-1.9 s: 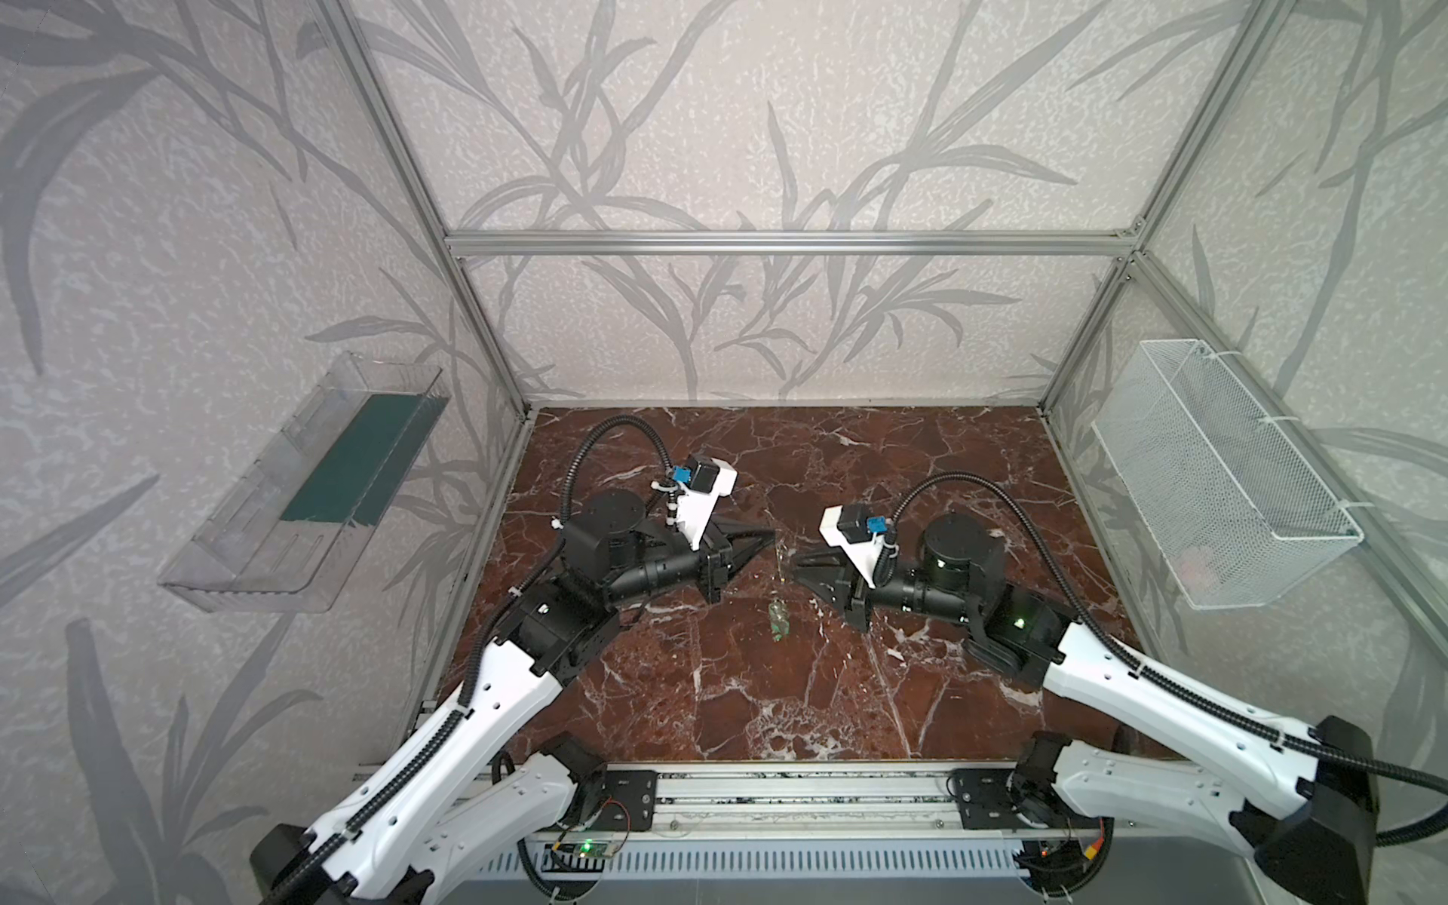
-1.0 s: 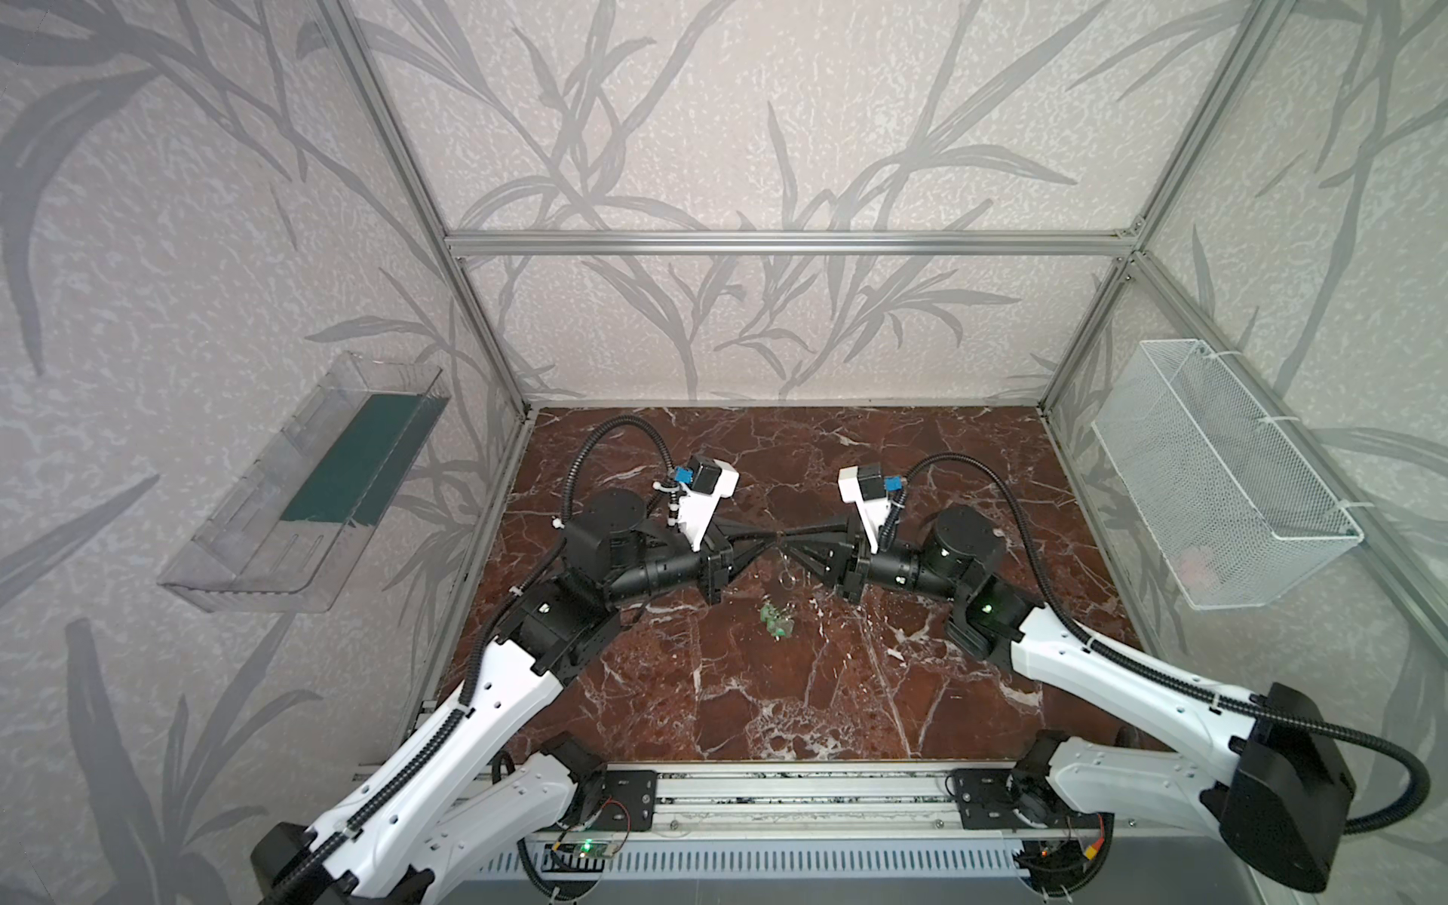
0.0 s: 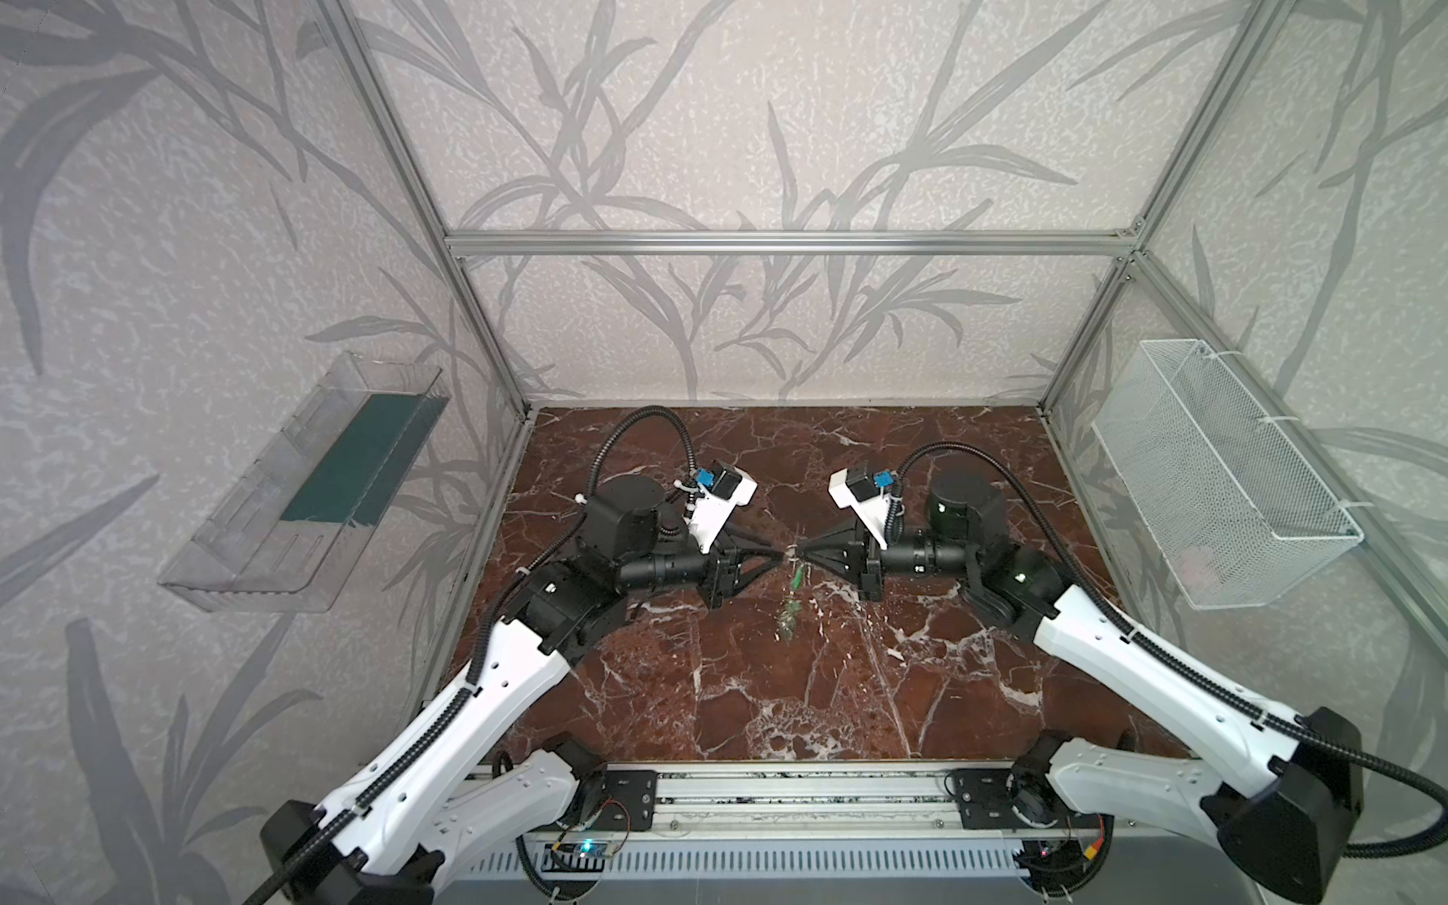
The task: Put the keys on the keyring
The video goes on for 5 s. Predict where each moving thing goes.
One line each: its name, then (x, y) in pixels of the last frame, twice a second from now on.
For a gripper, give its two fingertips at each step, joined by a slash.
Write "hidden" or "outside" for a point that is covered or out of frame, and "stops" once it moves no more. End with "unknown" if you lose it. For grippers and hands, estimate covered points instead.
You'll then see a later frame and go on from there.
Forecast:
key with green tag: (796, 577) (794, 589) (796, 594) (792, 587) (785, 567) stops
robot's left gripper: (774, 545)/(782, 556) (776, 562)/(783, 572) (783, 570)/(788, 577) (786, 573)/(786, 573) (777, 549)/(777, 549) (761, 529)/(761, 529) (768, 534)/(768, 534) stops

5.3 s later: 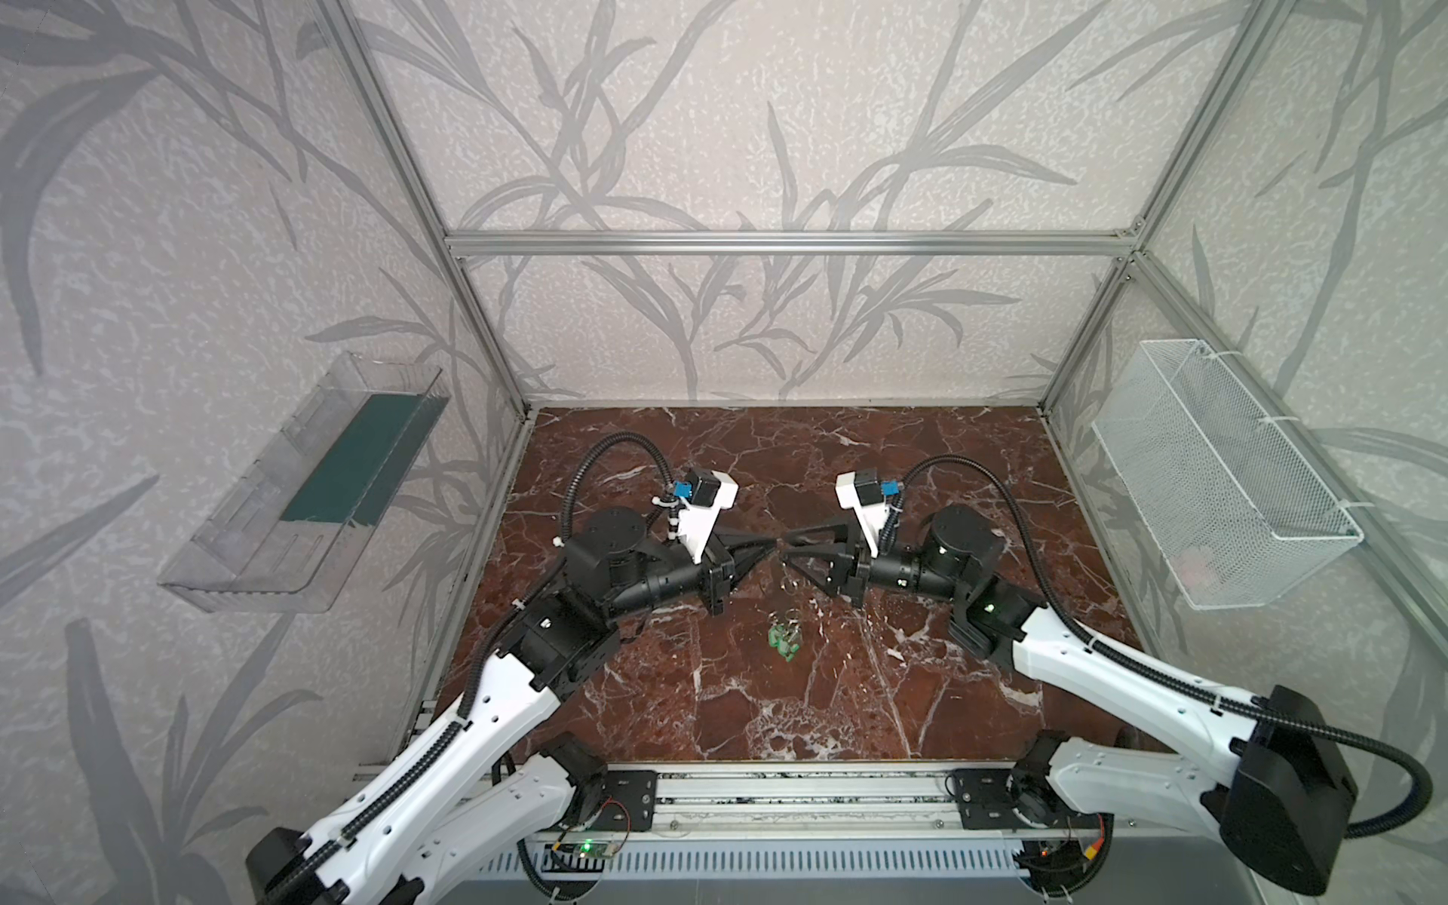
robot's left gripper: (775, 541)/(775, 541) (776, 543)/(776, 543) (766, 533)/(776, 546) (776, 556)/(786, 566) (788, 570)/(795, 577) (793, 577)/(793, 577) (790, 562)/(790, 562) stops
robot's right gripper: (782, 552)/(786, 536) (779, 545)/(779, 544) (793, 557)/(793, 557) (800, 562)/(800, 561) (792, 570)/(793, 570) (792, 572)/(792, 571) (809, 567)/(821, 545) (807, 565)/(817, 543) (810, 549)/(815, 540) (809, 555)/(809, 555) (801, 566)/(801, 566)

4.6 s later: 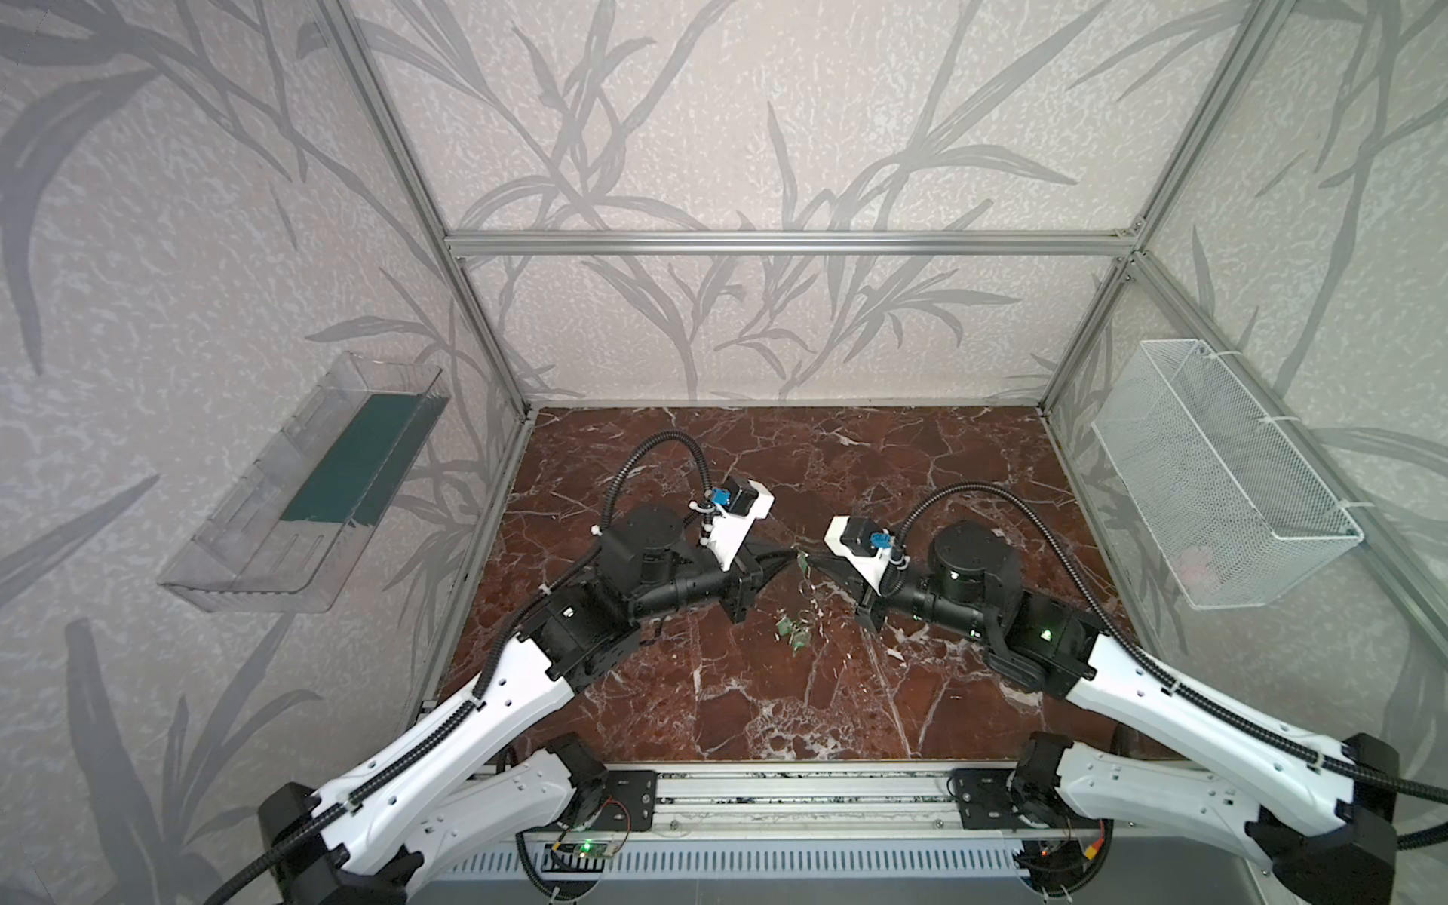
robot's right gripper: (808, 558)/(808, 558) (801, 567)/(801, 567) (828, 561)/(836, 547) (813, 546)/(816, 537) (810, 546)/(812, 538) (808, 546)/(809, 539) (813, 546)/(814, 537) (809, 548)/(810, 542) (805, 553)/(805, 546) (805, 556)/(805, 556) (812, 561)/(812, 561)

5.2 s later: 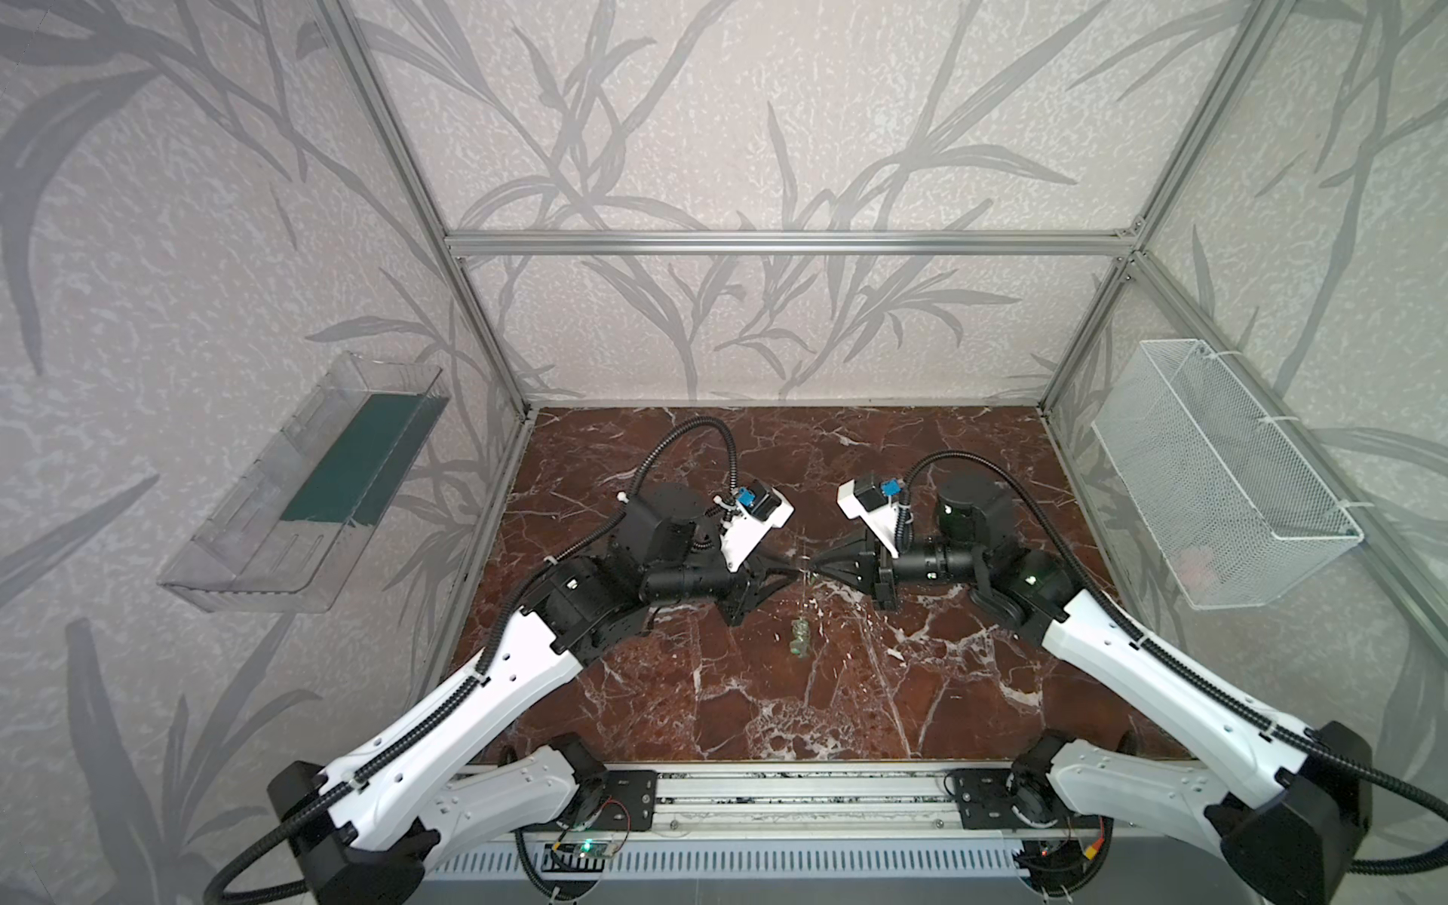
robot's left gripper: (792, 564)/(799, 574) (797, 577)/(802, 586) (799, 581)/(803, 588) (803, 586)/(806, 592) (801, 587)/(804, 593) (805, 593)/(805, 593) (802, 588)/(802, 588) (805, 573)/(805, 573) stops
robot's right gripper: (809, 563)/(809, 563) (804, 582)/(804, 582) (803, 589)/(803, 589) (803, 593)/(803, 592) (803, 593)/(803, 593) (803, 591)/(803, 591) (819, 582)/(822, 568) (820, 576)/(824, 560) (815, 585)/(819, 567) (808, 579)/(809, 579) (798, 589)/(798, 589)

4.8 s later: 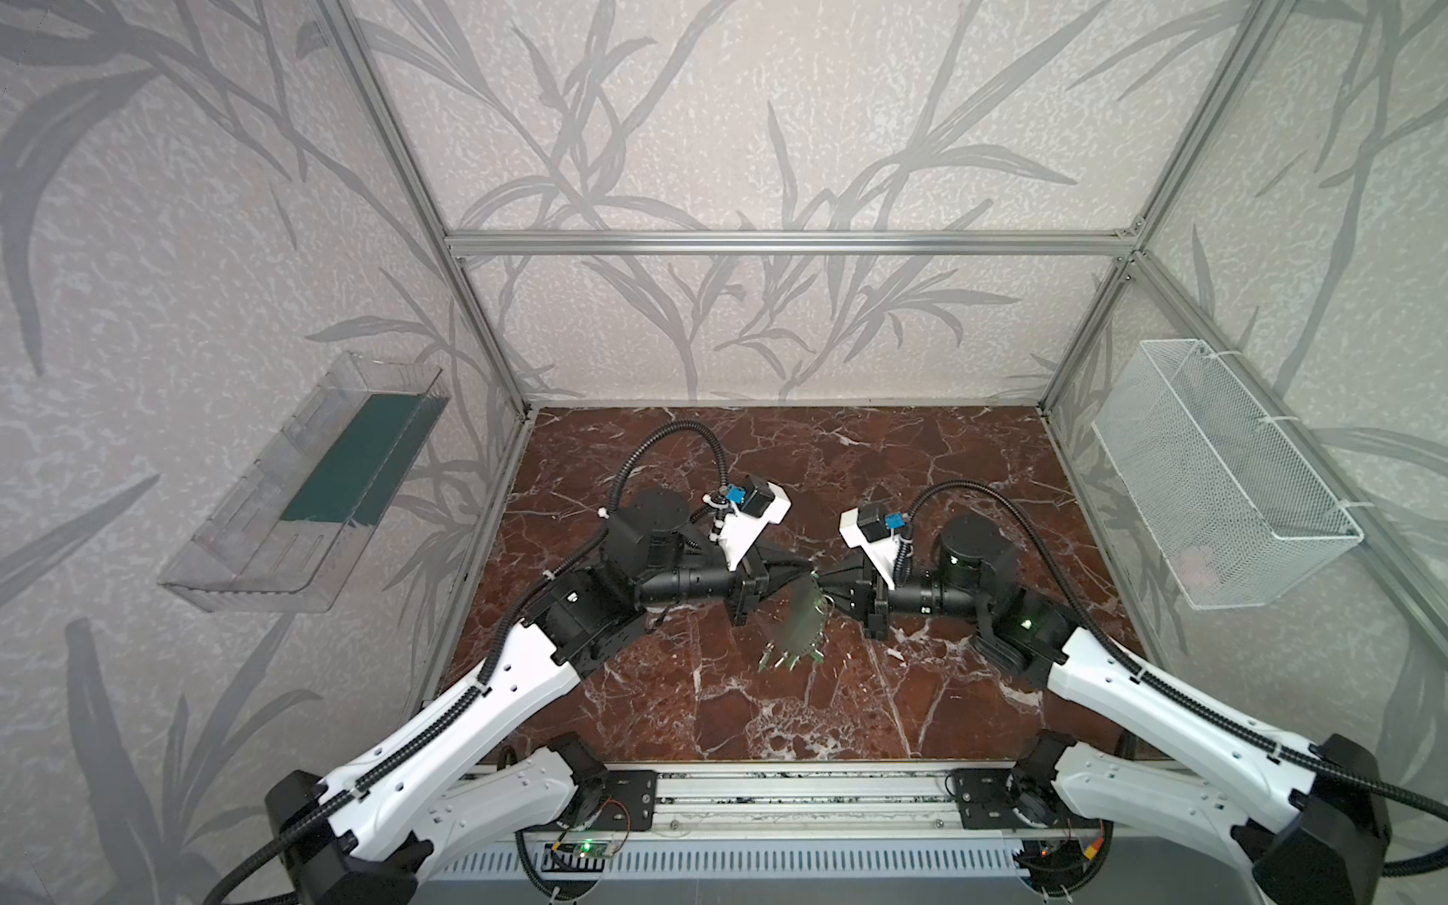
metal keyring plate with green tags: (799, 620) (806, 622) (806, 624) (812, 609) (804, 551) (767, 476) (761, 490) (774, 538) (779, 554) stops
key with green tag: (826, 591) (828, 593) (829, 589) (833, 572) (837, 550) hidden hidden (823, 618) stops
robot's left gripper: (812, 565)/(812, 565) (811, 569)/(811, 570) (809, 579)/(809, 579) (794, 559)/(806, 577) (743, 522)/(789, 567) (711, 527)/(762, 568) (688, 518)/(744, 555) (689, 517)/(745, 553) (682, 519)/(741, 550) (625, 529)/(690, 538) (557, 534)/(613, 526)
robot's right gripper: (802, 585)/(802, 585) (801, 589)/(801, 588) (818, 572)/(818, 572) (829, 563)/(829, 563) (813, 510)/(814, 509) (765, 414)/(766, 414) (772, 504)/(773, 504) (798, 571)/(799, 571) (818, 625)/(836, 621) (887, 562)/(937, 551) (946, 520)/(1004, 517)

